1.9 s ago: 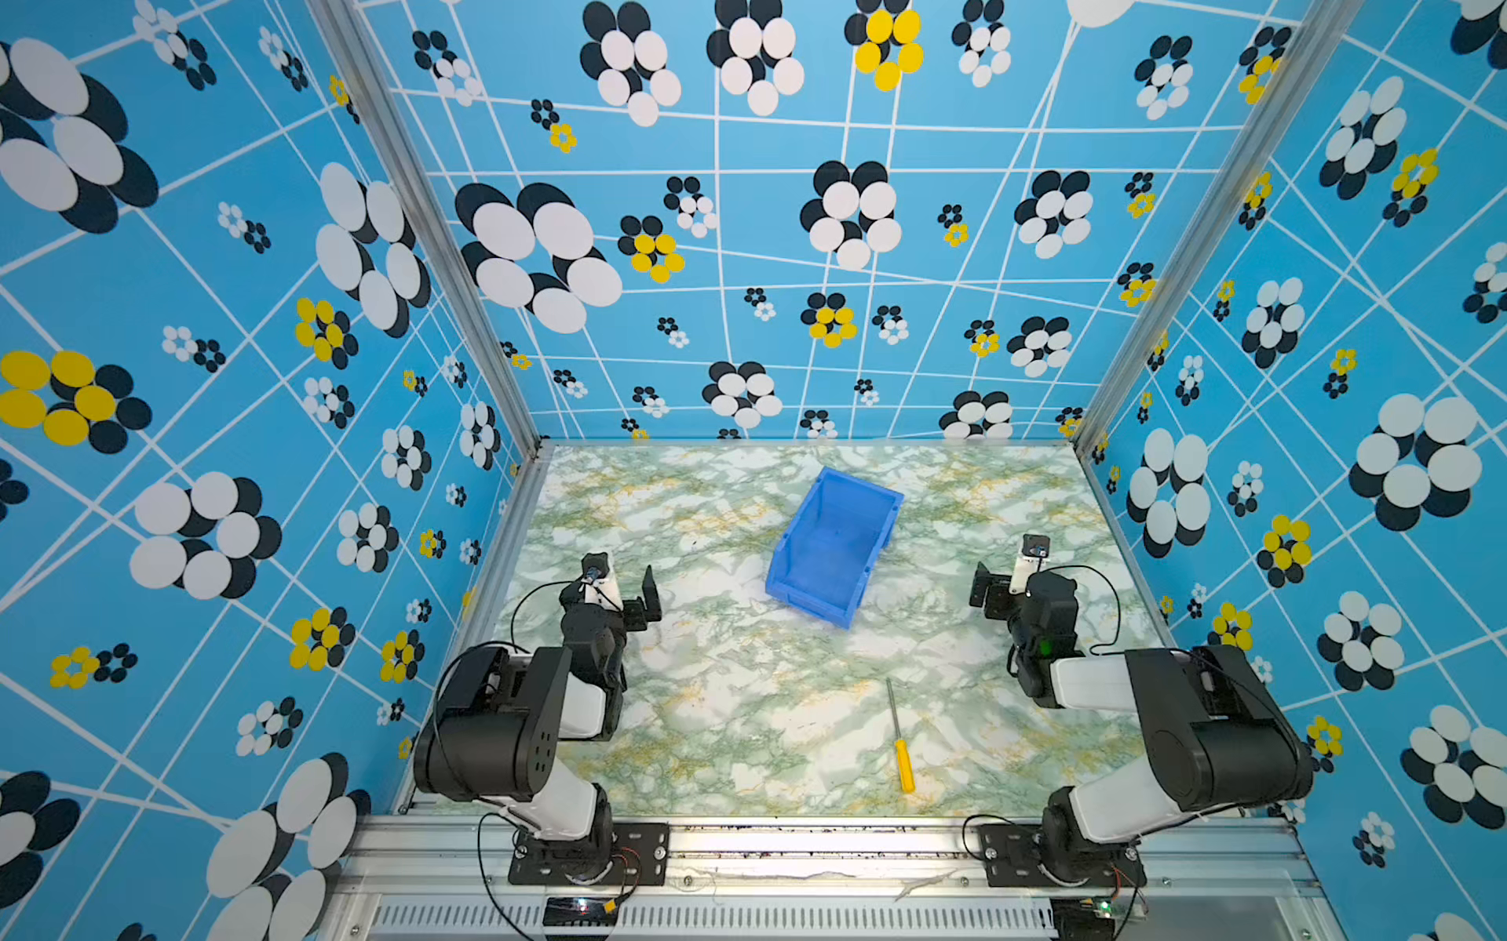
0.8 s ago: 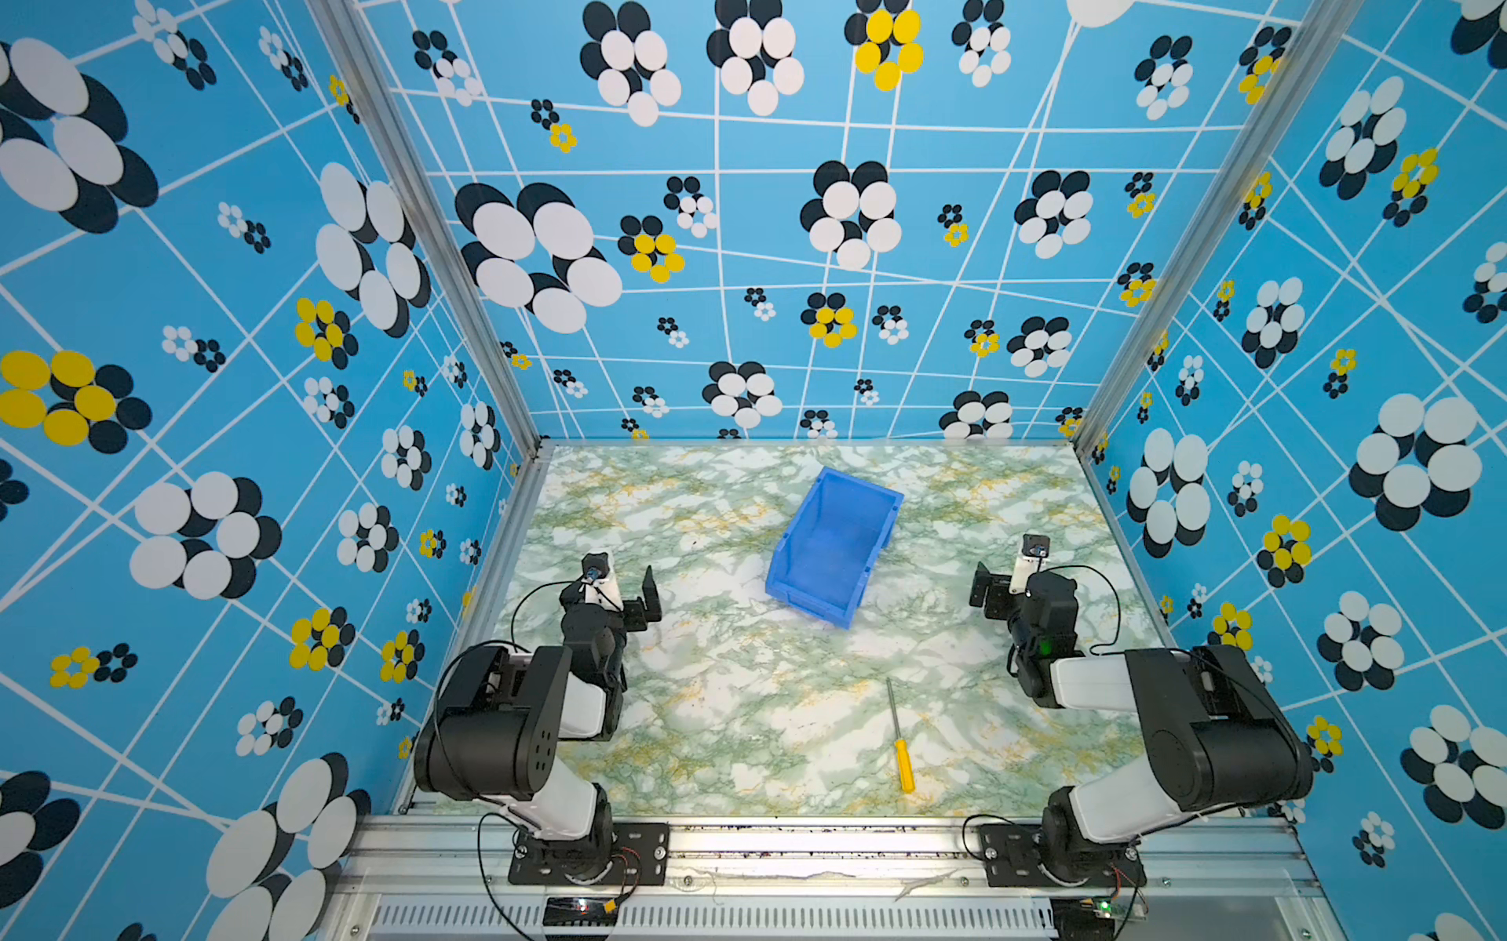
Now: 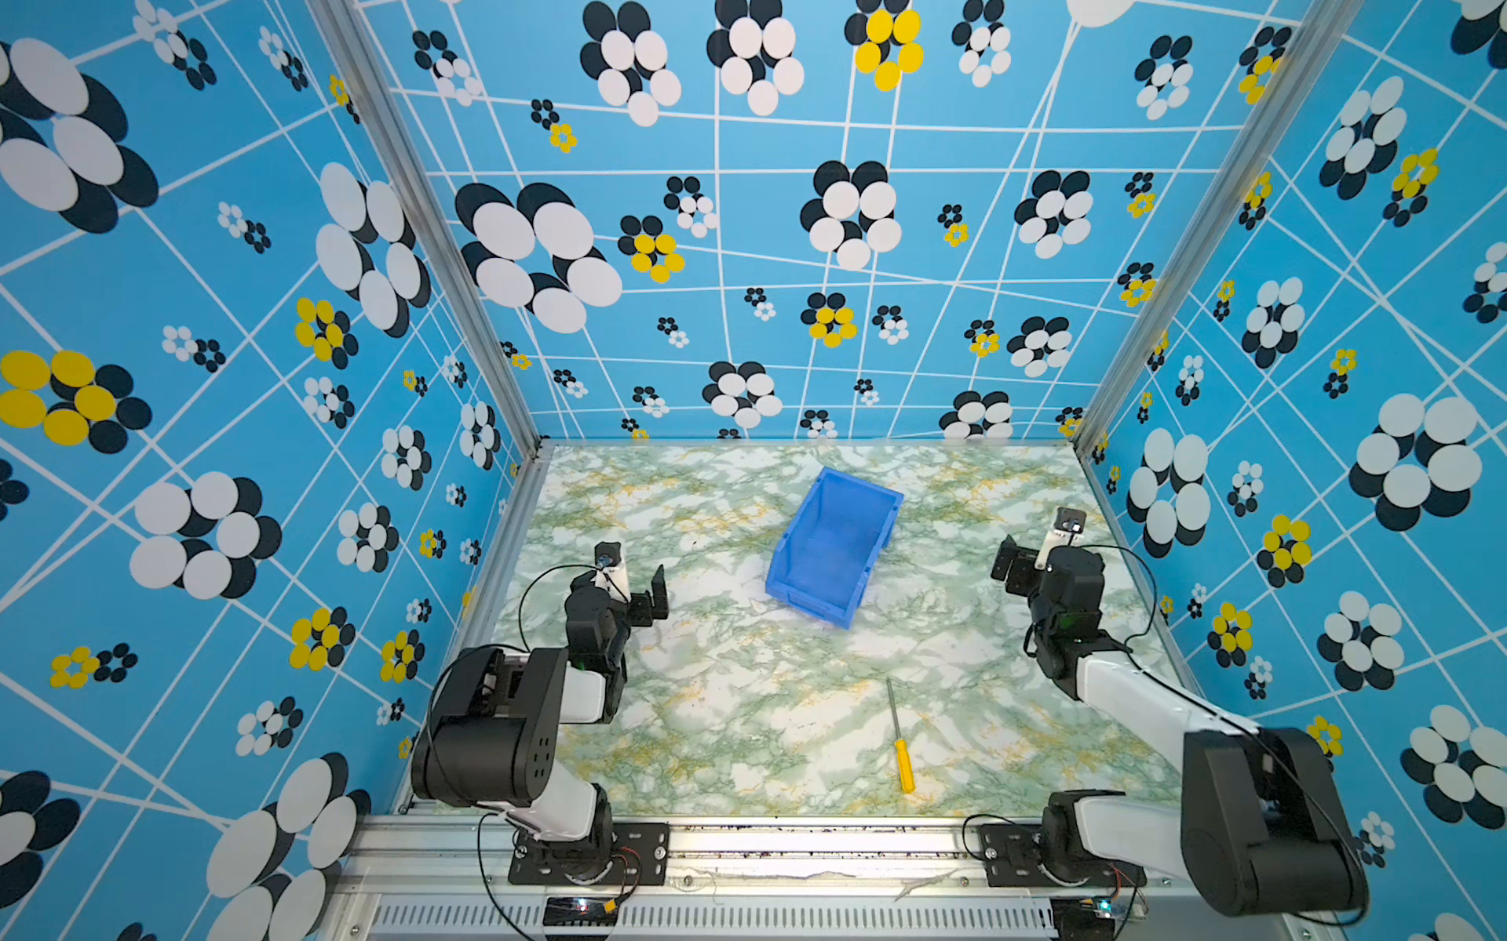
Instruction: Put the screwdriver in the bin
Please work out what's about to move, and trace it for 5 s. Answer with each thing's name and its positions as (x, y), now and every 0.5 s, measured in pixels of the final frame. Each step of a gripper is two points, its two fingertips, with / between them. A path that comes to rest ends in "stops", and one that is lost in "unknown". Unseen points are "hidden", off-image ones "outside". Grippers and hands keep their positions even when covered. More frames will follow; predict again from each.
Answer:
yellow-handled screwdriver: (900, 741) (900, 741) (900, 741) (900, 741) hidden hidden hidden hidden (852, 581) (832, 534) (829, 529)
left gripper: (664, 609)/(662, 567) (662, 602)/(664, 555) (665, 616)/(684, 572) (675, 616)/(701, 575) (682, 614)/(712, 574) (686, 616)/(719, 574) (689, 624)/(722, 583) stops
right gripper: (991, 576)/(1005, 536) (968, 621)/(977, 579) (899, 747)/(898, 707) (894, 769)/(915, 755) (892, 774)/(919, 772) (894, 771)/(913, 768) (900, 773)/(917, 771) (898, 748)/(914, 745) (857, 630)/(873, 626) (826, 563)/(842, 562) (822, 555)/(838, 555)

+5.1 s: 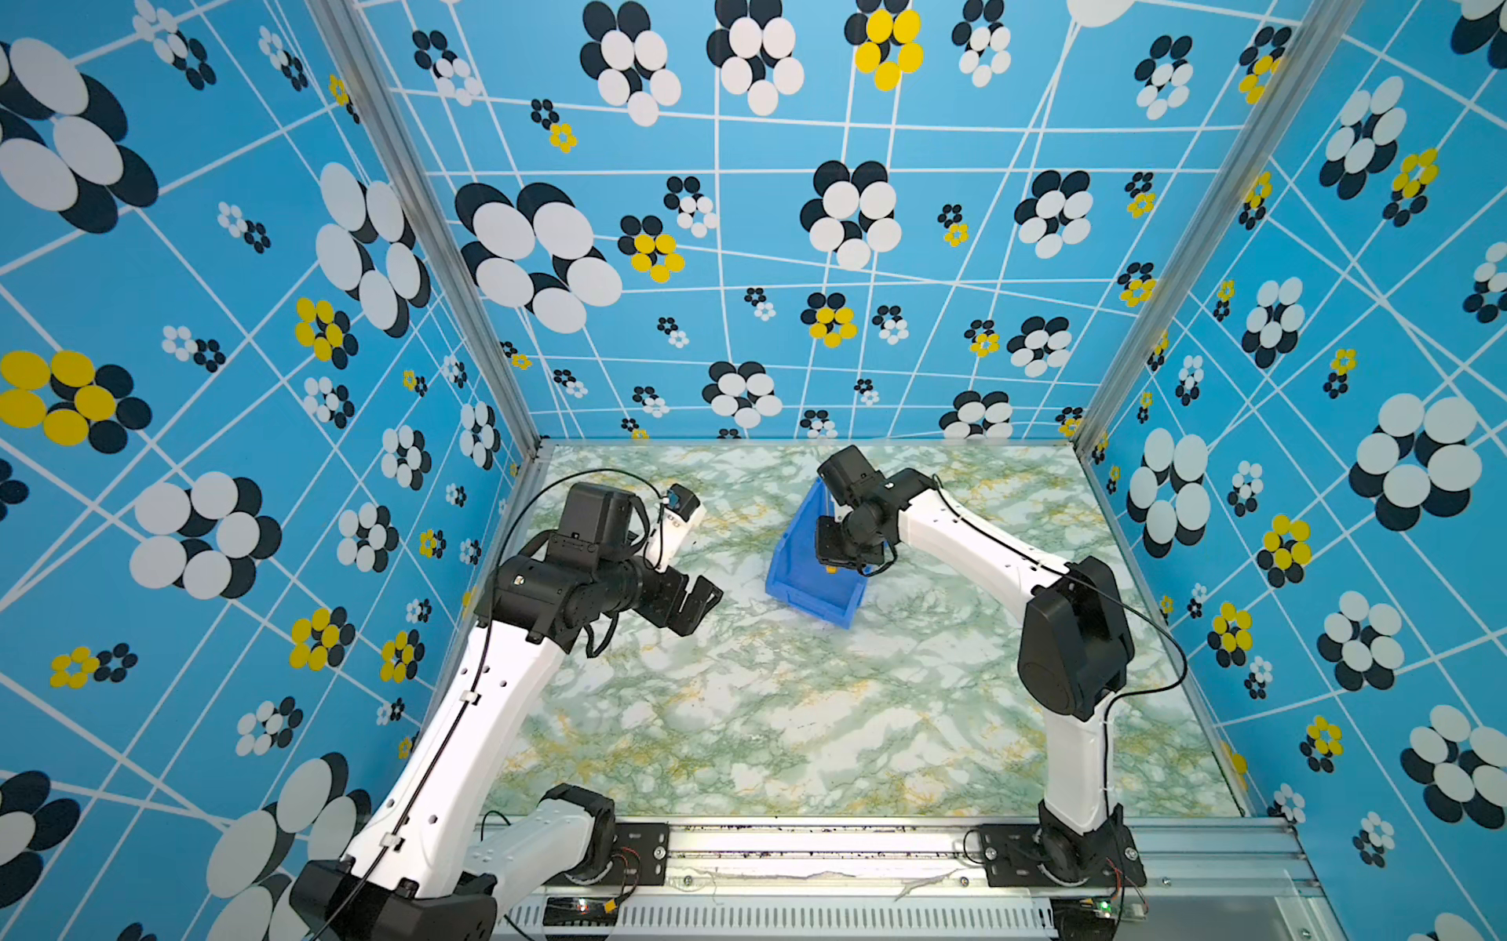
yellow-handled screwdriver: (829, 529) (822, 532) (820, 538) (805, 550) stops
left gripper: (687, 635)/(720, 593) (687, 633)/(720, 593) (687, 633)/(723, 590) (687, 633)/(723, 591) (687, 631)/(718, 593) (684, 619)/(702, 577) (657, 601)/(660, 557) (641, 599)/(634, 556) (657, 616)/(652, 571) stops
right gripper: (822, 555)/(838, 555) (815, 555)/(832, 555) (813, 559)/(832, 561) (807, 550)/(840, 559) (830, 522)/(861, 522) (911, 572)/(924, 542) (980, 599)/(990, 559) (1002, 605)/(1020, 567) (994, 611)/(1012, 571) (977, 604)/(990, 562) (972, 602)/(984, 560)

